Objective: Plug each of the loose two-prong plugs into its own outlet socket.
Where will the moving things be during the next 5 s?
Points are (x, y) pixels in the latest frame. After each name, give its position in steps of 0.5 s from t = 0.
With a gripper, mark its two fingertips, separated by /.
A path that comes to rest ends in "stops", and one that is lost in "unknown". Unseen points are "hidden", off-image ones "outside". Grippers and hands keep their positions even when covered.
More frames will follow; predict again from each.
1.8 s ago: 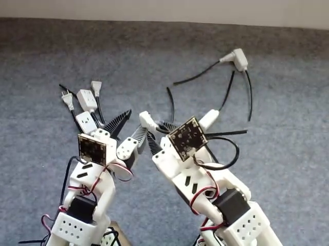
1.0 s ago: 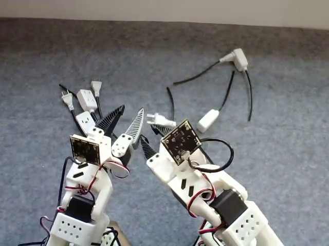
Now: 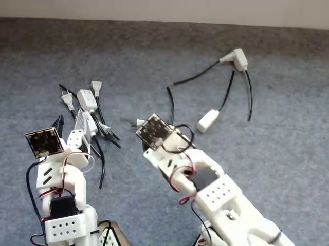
right gripper: (143, 138)/(154, 128) (145, 133)/(156, 124) (144, 134)/(153, 123) (143, 134)/(151, 123) (142, 134)/(149, 121) (144, 129)/(151, 118) (144, 128)/(151, 117) (143, 128)/(151, 118) (143, 128)/(150, 119) (141, 120)/(147, 112) (139, 112)/(145, 106)

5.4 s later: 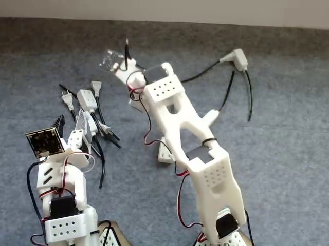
left gripper: (63, 114)/(81, 109) (70, 114)/(88, 108) (70, 113)/(88, 107) (86, 108)/(105, 106) (115, 102)/(134, 106) (117, 103)/(136, 108) (119, 104)/(137, 109) (120, 104)/(138, 109) (121, 104)/(139, 109) (116, 106)/(134, 110) (96, 107)/(113, 107)
right gripper: (137, 106)/(142, 101) (128, 76)/(134, 71) (125, 95)/(131, 90) (131, 119)/(136, 112) (142, 129)/(146, 123) (141, 130)/(146, 124) (141, 130)/(146, 124) (141, 129)/(146, 123) (141, 129)/(145, 123) (138, 132)/(144, 126) (140, 138)/(149, 133)

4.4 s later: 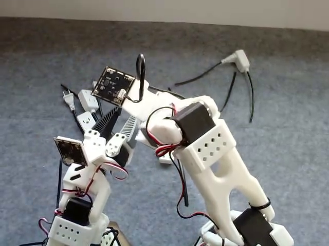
left gripper: (120, 106)/(138, 111) (100, 107)/(117, 108) (80, 108)/(97, 105) (68, 109)/(85, 103) (68, 110)/(85, 104) (68, 110)/(85, 104) (68, 110)/(85, 104) (68, 110)/(85, 104) (69, 110)/(86, 104) (73, 111)/(91, 104) (84, 112)/(102, 106)
right gripper: (138, 131)/(143, 125) (140, 137)/(148, 132) (141, 144)/(154, 139) (142, 153)/(156, 150) (140, 166)/(155, 165) (140, 174)/(154, 174) (140, 179)/(154, 179) (142, 181)/(153, 181) (144, 174)/(151, 174) (141, 147)/(147, 144) (146, 143)/(152, 138)

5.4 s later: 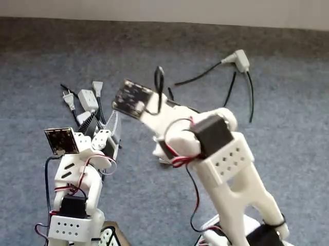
left gripper: (96, 112)/(116, 108) (96, 112)/(116, 108) (97, 112)/(116, 108) (97, 112)/(116, 108) (97, 112)/(116, 108) (98, 112)/(117, 108) (112, 115)/(131, 115) (133, 121)/(152, 127) (133, 120)/(151, 128) (133, 121)/(151, 129) (135, 116)/(153, 125)
right gripper: (155, 153)/(160, 147) (175, 166)/(179, 159) (195, 178)/(199, 172) (211, 188)/(214, 182) (209, 188)/(213, 182) (205, 172)/(209, 165) (189, 158)/(193, 152) (166, 152)/(170, 146) (152, 145)/(155, 139) (151, 148)/(154, 141) (157, 144)/(160, 137)

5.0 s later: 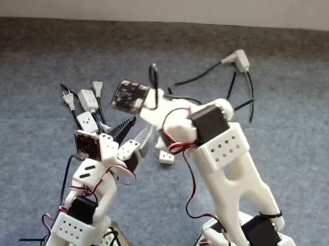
left gripper: (135, 116)/(153, 125) (89, 116)/(108, 112) (81, 117)/(100, 111) (77, 118)/(95, 111) stops
right gripper: (157, 144)/(160, 137) (161, 146)/(162, 139) (162, 149)/(162, 142) (163, 153)/(163, 147) (165, 157)/(165, 150) (166, 157)/(165, 150) (166, 156)/(165, 149) (166, 156)/(165, 149) (168, 155)/(167, 149) (168, 156)/(167, 150) (168, 160)/(167, 153)

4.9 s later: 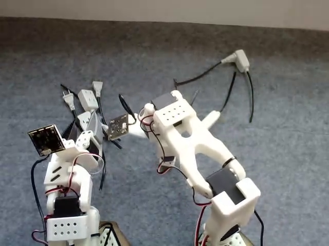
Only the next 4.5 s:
white outlet socket with black cord: (169, 152) (168, 148) (170, 143) (172, 139) (177, 137) (180, 135) (180, 135) (184, 133) (199, 120) (220, 83)
right gripper: (168, 160)/(167, 154) (168, 156)/(167, 149) (169, 154)/(169, 144) (171, 153)/(171, 139) (166, 127)/(176, 121) (163, 119)/(179, 120) (166, 132)/(182, 136) (176, 131)/(190, 136) (193, 115)/(206, 118) (217, 89)/(226, 80)

